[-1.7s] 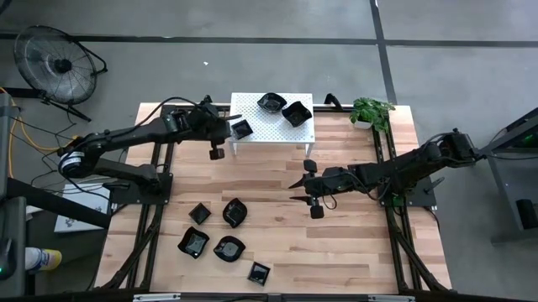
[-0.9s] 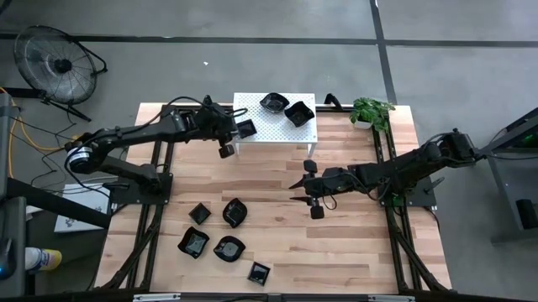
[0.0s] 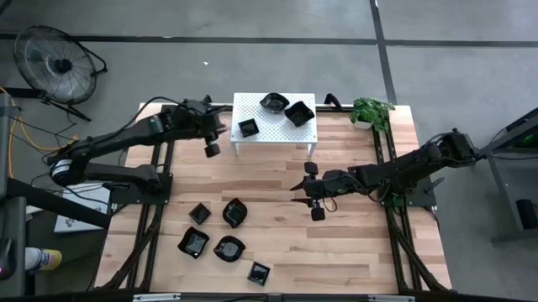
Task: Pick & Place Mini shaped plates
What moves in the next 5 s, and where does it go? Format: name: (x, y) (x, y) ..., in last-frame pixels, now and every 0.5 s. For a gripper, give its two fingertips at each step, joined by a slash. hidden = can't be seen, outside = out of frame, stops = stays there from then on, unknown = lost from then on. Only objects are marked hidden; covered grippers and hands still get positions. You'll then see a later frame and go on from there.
black leaf-shaped dish: (235, 212) (235, 212) (235, 212) (235, 212) (235, 212) (235, 212) (235, 212) (235, 213) (237, 214) (243, 203) (251, 178)
robot's left gripper: (226, 126)/(227, 129) (222, 159)/(223, 163) (222, 189)/(223, 192) (224, 203)/(225, 205) (228, 203)/(232, 209) (228, 200)/(233, 206) (229, 203)/(233, 210) (229, 206)/(231, 209) (232, 206)/(232, 206) (244, 204)/(244, 204) (250, 161)/(250, 161)
robot's right gripper: (291, 200)/(290, 191) (292, 200)/(292, 192) (295, 210)/(295, 201) (296, 212)/(295, 203) (296, 215)/(295, 206) stops

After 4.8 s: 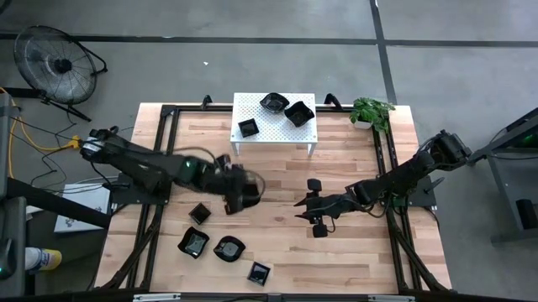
black leaf-shaped dish: (248, 195) (256, 154) (266, 152) (273, 154) (273, 154) (274, 154) (274, 153) (275, 151) (269, 139) (270, 113) (271, 87)
robot's left gripper: (245, 184)/(245, 184) (252, 142)/(252, 142) (263, 141)/(263, 141) (270, 147)/(270, 147) (271, 147)/(271, 147) (270, 147)/(270, 147) (275, 152)/(276, 154) (271, 145)/(273, 155) (241, 134)/(242, 145) (221, 128)/(222, 138) (210, 128)/(214, 138)
robot's right gripper: (294, 216)/(294, 207) (289, 211)/(289, 202) (288, 176)/(293, 168) (289, 169)/(293, 160) (284, 164)/(288, 155) (285, 158)/(286, 156) (286, 157)/(286, 157) (287, 151)/(287, 150) (277, 133)/(277, 133) (288, 90)/(288, 90) (283, 80)/(283, 80)

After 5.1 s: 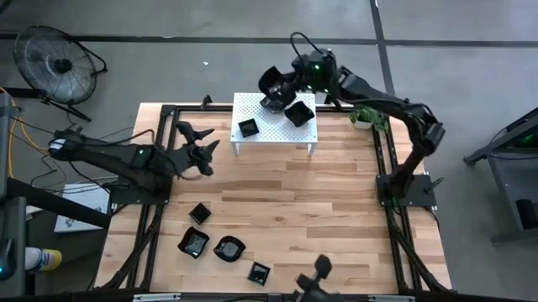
black leaf-shaped dish: (271, 81) (275, 73) (272, 81) (270, 91) (269, 93) (268, 96) (270, 106) (274, 120) (276, 128) stops
robot's left gripper: (214, 128)/(218, 138) (228, 127)/(232, 138) (224, 115)/(229, 126) (212, 119)/(219, 127) (209, 129)/(217, 138) stops
robot's right gripper: (280, 77)/(280, 77) (282, 67)/(282, 67) (279, 82)/(279, 82) (281, 90)/(281, 90) (285, 89)/(285, 89) (277, 98)/(277, 98) (280, 103)/(281, 103) (287, 101)/(288, 101) (280, 116)/(280, 115) (284, 133)/(282, 127) (287, 141)/(282, 134)

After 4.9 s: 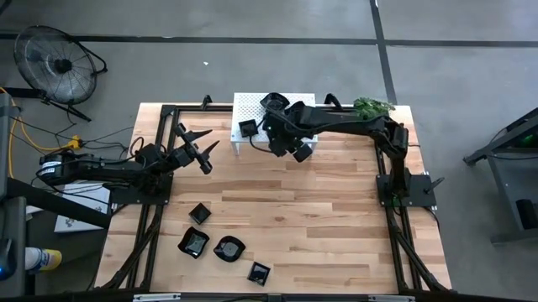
black leaf-shaped dish: (276, 128) (275, 125) (275, 129) (275, 129) (275, 129) (274, 129) (273, 129) (273, 125) (269, 106) (267, 95) (268, 95)
robot's right gripper: (287, 141)/(282, 134) (284, 136)/(279, 130) (283, 136)/(279, 132) (283, 140)/(279, 135) (282, 139)/(280, 135) (280, 137)/(280, 136) (280, 137)/(280, 137) (281, 134)/(281, 134) (276, 117)/(276, 117) (270, 101)/(270, 101) (269, 103)/(269, 103)

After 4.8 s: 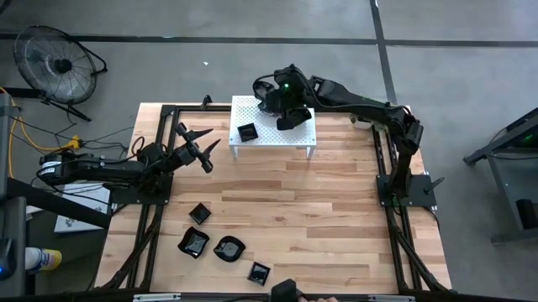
black leaf-shaped dish: (266, 93) (269, 98) (272, 102) stops
robot's left gripper: (213, 130)/(220, 139) (214, 130)/(220, 139) (213, 129)/(220, 139) (213, 129)/(220, 139) (214, 129)/(220, 139) (214, 130)/(220, 139) (215, 130)/(221, 139) (214, 130)/(221, 139) (214, 135)/(220, 146) (215, 142)/(218, 153) (216, 150)/(217, 160)
robot's right gripper: (269, 100)/(269, 100) (271, 104)/(271, 104) (275, 107)/(275, 107) (275, 108)/(275, 108) (275, 108)/(275, 108) (275, 109)/(275, 107) (274, 113)/(274, 110) (284, 134)/(284, 133) (286, 167)/(286, 166) (287, 188)/(287, 188) (296, 202)/(296, 202)

